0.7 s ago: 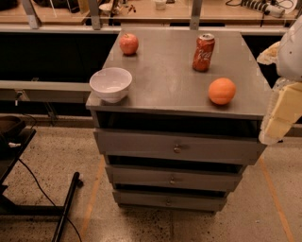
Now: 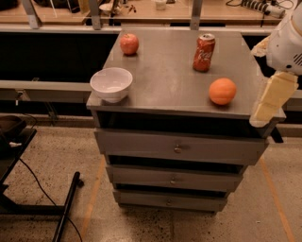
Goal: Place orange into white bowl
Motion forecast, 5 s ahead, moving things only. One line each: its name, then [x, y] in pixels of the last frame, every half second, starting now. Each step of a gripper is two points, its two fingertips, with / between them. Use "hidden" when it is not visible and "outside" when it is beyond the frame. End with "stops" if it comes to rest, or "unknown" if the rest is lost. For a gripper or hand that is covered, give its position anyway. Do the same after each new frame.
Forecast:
orange: [222, 91] [222, 91] [222, 91] [221, 91] [220, 86] [218, 79] [217, 56] [185, 36] [154, 34] [129, 40] [118, 46]
robot gripper with yellow fingers: [256, 124]/[252, 52] [246, 105]/[254, 45] [236, 99]/[245, 55] [226, 100]/[230, 74] [220, 97]/[222, 77] [216, 92]/[217, 72] [213, 70]/[215, 49] [184, 52]/[184, 29] [155, 49]/[153, 26] [131, 55]/[127, 32] [121, 61]/[116, 37]

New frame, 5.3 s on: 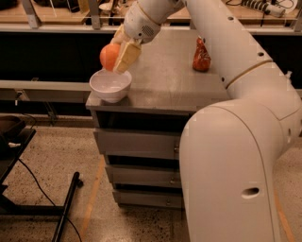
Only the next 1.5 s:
orange: [113, 57] [111, 62] [109, 70] [107, 78]
robot gripper with yellow fingers: [117, 72]/[110, 47] [115, 76]/[108, 52] [123, 76]/[114, 43] [136, 74]/[124, 27]

